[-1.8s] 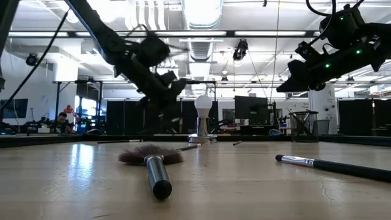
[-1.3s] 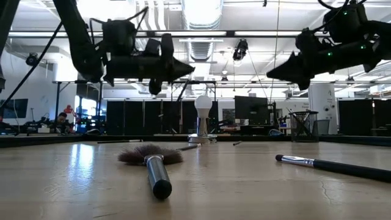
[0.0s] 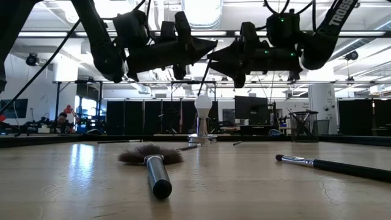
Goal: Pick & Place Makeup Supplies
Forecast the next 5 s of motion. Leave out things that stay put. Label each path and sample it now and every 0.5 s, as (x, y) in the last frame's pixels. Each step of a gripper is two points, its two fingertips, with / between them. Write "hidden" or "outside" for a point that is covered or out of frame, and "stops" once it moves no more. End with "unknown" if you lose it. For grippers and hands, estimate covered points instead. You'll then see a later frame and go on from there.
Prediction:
thin black makeup brush: (207, 69) (214, 68) (254, 72) (271, 87) (289, 102) (295, 116) stops
robot's left gripper: (214, 44)/(214, 44) (214, 47)/(214, 47) (216, 60)/(217, 58) (213, 66)/(213, 66) (213, 66)/(213, 66) (213, 67)/(213, 67) (213, 72)/(213, 72) (212, 92)/(212, 91) (206, 104)/(206, 104) (115, 85)/(116, 85) outside
robot's right gripper: (207, 57)/(207, 64) (213, 54)/(213, 54) (250, 61)/(250, 62) (284, 74)/(284, 74) (286, 94)/(286, 94) (287, 104)/(290, 103) (288, 94)/(291, 94) (285, 89)/(285, 89) (284, 83)/(284, 83) (283, 68)/(283, 68) (283, 72)/(283, 72)

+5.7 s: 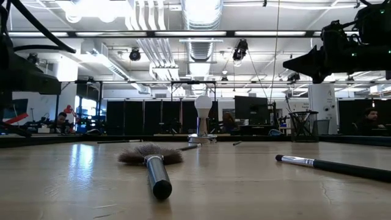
slim black and silver makeup brush: hidden (35, 130) (151, 108) (205, 90) (218, 86) (206, 84) (203, 84) (206, 88) (238, 86) (281, 91) (295, 103)
robot's left gripper: outside (72, 111)/(72, 111) (159, 82)/(159, 82) (206, 61)/(206, 61) (214, 60)/(214, 60) (202, 57)/(202, 57) (201, 57)/(201, 57) (198, 65)/(198, 65) (187, 69)/(188, 67) (183, 67)/(182, 65) (183, 70)/(183, 67)
robot's right gripper: (283, 65)/(283, 65) (282, 68)/(282, 68) (279, 57)/(279, 57) (258, 60)/(258, 60) (238, 72)/(238, 73) (221, 71)/(221, 76) (199, 71)/(201, 79) (198, 68)/(198, 68) (232, 70)/(232, 70) (280, 73)/(280, 73) (287, 86)/(287, 86)

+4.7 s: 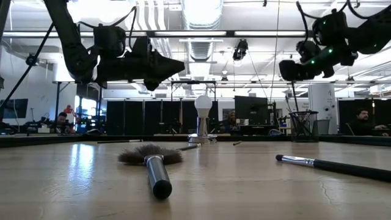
slim black and silver makeup brush: (295, 97) (294, 108) (299, 118) (301, 125) stops
thick black and silver makeup brush: hidden hidden hidden hidden hidden hidden hidden hidden hidden (312, 109) (275, 102)
robot's left gripper: (183, 67)/(182, 65) (183, 70)/(183, 67) (183, 70)/(183, 68) (182, 73)/(182, 71) (184, 84)/(184, 84) stops
robot's right gripper: (287, 80)/(288, 80) (286, 92)/(286, 92) (285, 100)/(290, 100) (285, 92)/(288, 92) (279, 82)/(279, 82) (298, 89)/(299, 89) (380, 125)/(385, 128) outside outside (325, 109)/(326, 109) (225, 74)/(225, 74)

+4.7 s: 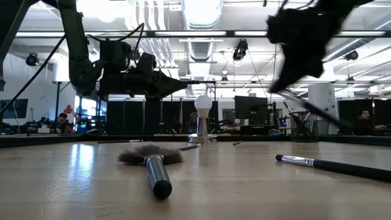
thick black and silver makeup brush: (312, 109) (251, 97) (233, 87) (242, 77) (253, 72) (263, 71) (274, 70) (292, 87) (299, 104) (301, 122) (301, 123)
robot's left gripper: (185, 85)/(185, 85) (185, 85)/(185, 85) (184, 86)/(184, 86) (192, 80)/(192, 80) (213, 78)/(215, 75) (217, 75)/(219, 71) (209, 85)/(210, 82) (207, 87)/(208, 84) (206, 88)/(207, 85) (206, 88)/(207, 85) (203, 102)/(205, 99)
robot's right gripper: (276, 91)/(276, 91) (217, 76)/(218, 76) (227, 73)/(227, 73) (251, 61)/(251, 61) (246, 40)/(246, 40) (240, 36)/(240, 36) (273, 55)/(273, 55) (294, 70)/(295, 70) (294, 89)/(294, 89) (293, 93)/(299, 92) (287, 92)/(288, 92)

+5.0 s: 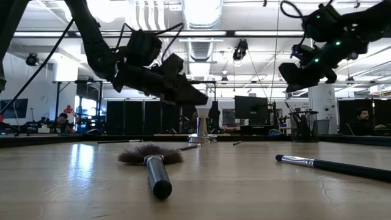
large fan makeup brush: (154, 168) (154, 168) (159, 174) (163, 181) (170, 185) (176, 186) (177, 186) (177, 186) (173, 159) (143, 148) (163, 119)
robot's left gripper: (203, 102)/(205, 99) (180, 139)/(180, 139) (145, 149)/(147, 146) (154, 151)/(156, 144) (145, 169)/(145, 164) (150, 125)/(150, 125) (179, 79)/(179, 71) (175, 139)/(173, 131) (164, 174)/(163, 175) (135, 137)/(135, 137) (153, 98)/(153, 98)
robot's right gripper: (287, 92)/(288, 92) (283, 89)/(283, 89) (291, 95)/(291, 95) (303, 86)/(303, 86) (304, 87)/(304, 87) (301, 88)/(301, 88) (300, 86)/(300, 86) (297, 82)/(297, 82) (297, 82)/(297, 82) (297, 82)/(297, 82) (295, 77)/(295, 77)

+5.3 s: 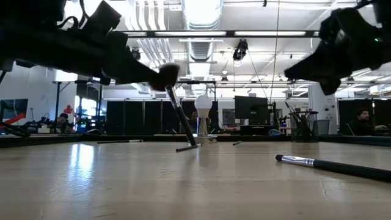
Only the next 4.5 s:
large fan makeup brush: (176, 103) (189, 90) (191, 88) (193, 88) (198, 85) (234, 75) (272, 73) (286, 82) (289, 94) (293, 106)
robot's left gripper: (159, 77)/(159, 77) (171, 64)/(171, 64) (174, 60)/(174, 60) (174, 60)/(174, 60) (175, 57)/(175, 57) (168, 54)/(169, 52) (160, 50)/(160, 50) stops
robot's right gripper: (284, 75)/(284, 75) (239, 67)/(241, 71) (196, 69)/(206, 79) (178, 81)/(188, 86) (182, 80)/(184, 81) (220, 73)/(221, 74) (268, 71)/(269, 71) (289, 77)/(290, 77) (290, 82)/(292, 82) (287, 98)/(289, 98)

